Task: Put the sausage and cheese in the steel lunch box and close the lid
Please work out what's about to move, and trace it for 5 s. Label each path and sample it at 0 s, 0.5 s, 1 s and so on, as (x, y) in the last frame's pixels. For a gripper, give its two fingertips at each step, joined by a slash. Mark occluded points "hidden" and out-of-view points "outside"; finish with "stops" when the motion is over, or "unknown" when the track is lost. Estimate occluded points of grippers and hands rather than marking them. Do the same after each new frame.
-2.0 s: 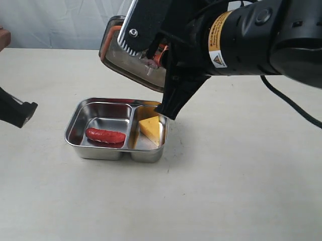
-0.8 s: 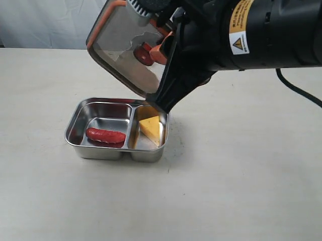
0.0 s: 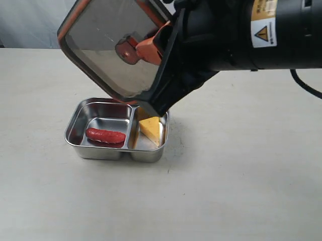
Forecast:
dark transparent lid with orange valve: (129, 48) (162, 36) (164, 77) (181, 70) (187, 80) (165, 89) (142, 98) (124, 106) (117, 114) (115, 106) (106, 89)
robot's left gripper: outside (25, 40)/(26, 41) (62, 81)/(62, 81) (67, 86)/(67, 86) (56, 80)/(57, 80) (44, 73)/(58, 86) (70, 89)/(85, 125) (66, 67)/(82, 105) (84, 96)/(90, 121) (81, 94)/(85, 105) (75, 79)/(79, 90)
robot's right gripper: (142, 47)/(150, 38) (182, 40)/(191, 31) (186, 86)/(192, 76) (200, 77)/(204, 66) (201, 82)/(204, 72) (167, 97)/(170, 86) (149, 111)/(152, 100) (146, 113)/(149, 102) (142, 119)/(145, 107) (158, 108)/(163, 99) (173, 104)/(187, 83)

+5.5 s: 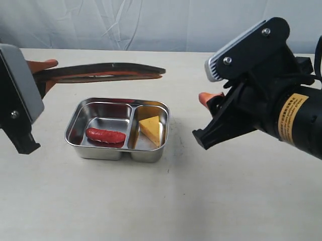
dark transparent lid with orange valve: (97, 73) (83, 68) (101, 75) (101, 80) (100, 73) (99, 73) (97, 75) (98, 80) (98, 87) (108, 97) (126, 106)
robot's left gripper: (55, 62)/(59, 73) (41, 57)/(46, 67) (78, 67)/(80, 76) (80, 73)/(83, 82) (78, 66)/(80, 75) (86, 70)/(89, 79) (84, 77)/(86, 85) (86, 84)/(88, 92) (94, 89)/(101, 111) (86, 107)/(95, 129) (52, 104)/(67, 124)
robot's right gripper: (202, 96)/(228, 77) (209, 51)/(224, 57) (180, 89)/(184, 102) (175, 74)/(178, 90) (161, 75)/(165, 91) (155, 74)/(159, 90) (155, 76)/(156, 81) (154, 80)/(156, 85) (155, 84)/(157, 88) (162, 90)/(164, 93) (172, 98)/(175, 101)

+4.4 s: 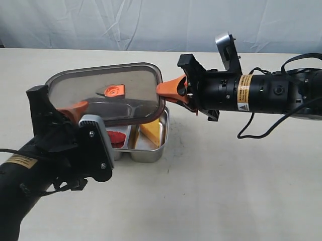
dark transparent lid with orange valve: (104, 94) (126, 105) (125, 108) (125, 113) (121, 112) (119, 114) (117, 117) (118, 118) (120, 118) stops
robot's left gripper: (86, 102)/(95, 124) (63, 113)/(76, 134) (0, 82)/(27, 99) (13, 88)/(40, 105) (14, 88)/(40, 105) (17, 90)/(43, 107) (17, 90)/(43, 107) (21, 91)/(46, 108) (21, 91)/(46, 108) (12, 87)/(38, 104) outside/(9, 88)
robot's right gripper: (159, 89)/(162, 92) (172, 96)/(174, 98) (169, 97)/(172, 100) (171, 111)/(174, 112) (165, 105)/(168, 107) (168, 114)/(171, 117) (165, 119)/(167, 122) (167, 123)/(170, 124) (164, 121)/(180, 130) (157, 123)/(176, 131) (184, 111)/(185, 111)

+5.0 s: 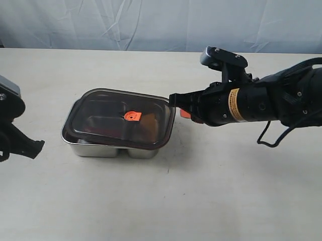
dark transparent lid with orange valve: (122, 118) (121, 118) (121, 118) (118, 118) (114, 116) (110, 117) stops
robot's left gripper: outside/(9, 88) (0, 83)/(1, 83) (6, 85)/(6, 85) (9, 86)/(10, 87) (9, 86)/(10, 87) (10, 87)/(10, 87) (15, 85)/(16, 86) (59, 82)/(59, 82) (81, 116)/(81, 116) (72, 108)/(72, 109) (27, 54)/(28, 54)
robot's right gripper: (184, 111)/(185, 111) (185, 122)/(185, 122) (176, 115)/(176, 115) (170, 107)/(170, 107) (166, 113)/(166, 113) (160, 107)/(160, 107) (180, 105)/(180, 105) (154, 86)/(154, 86) (144, 114)/(144, 114) (146, 101)/(146, 101) (147, 62)/(147, 62)

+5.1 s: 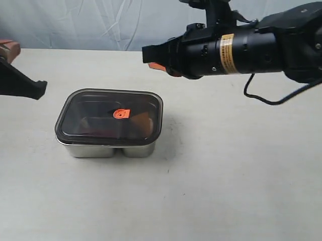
robot's left gripper: (11, 43)/(11, 43) outside outside outside outside outside stops
robot's right gripper: (152, 60)/(152, 60) (121, 140)/(121, 140) (116, 146)/(116, 146) (115, 147)/(115, 147) (115, 147)/(115, 147) (115, 147)/(115, 147) (160, 84)/(160, 84) outside (315, 133)/(315, 133) (298, 167)/(298, 167) outside

